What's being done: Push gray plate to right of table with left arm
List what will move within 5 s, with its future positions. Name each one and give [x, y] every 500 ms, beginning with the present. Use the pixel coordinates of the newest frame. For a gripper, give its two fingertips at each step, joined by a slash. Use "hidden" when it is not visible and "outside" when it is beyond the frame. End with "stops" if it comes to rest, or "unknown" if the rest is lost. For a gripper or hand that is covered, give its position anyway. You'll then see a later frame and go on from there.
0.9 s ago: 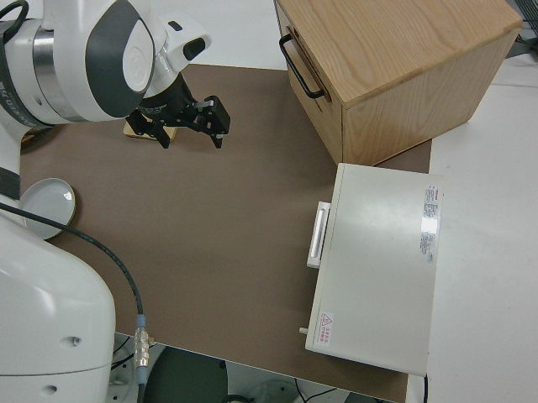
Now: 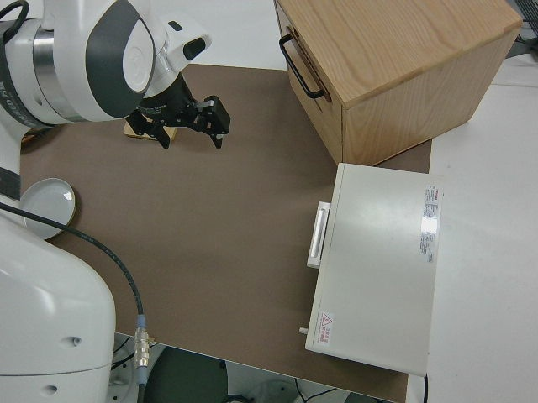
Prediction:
gray plate: [47, 208] [47, 208] [47, 208] [47, 208] [47, 208] [47, 208] [47, 208] [48, 209] [53, 210] [68, 213] [103, 218]
left gripper: outside outside outside outside outside outside outside [31, 209]/[25, 216] [30, 209]/[28, 212] [45, 212]/[43, 215] [78, 219]/[77, 222]

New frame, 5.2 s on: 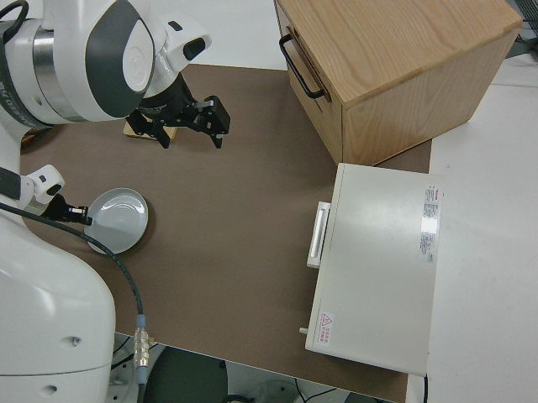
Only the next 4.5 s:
gray plate: [117, 221] [146, 226] [176, 231] [189, 233] [191, 233] stops
left gripper: [92, 222]/[90, 224] [120, 228]/[118, 230] [148, 234]/[147, 236] [161, 233]/[153, 236] [162, 228]/[145, 232] [164, 224]/[137, 228] [117, 198]/[87, 201] outside outside outside

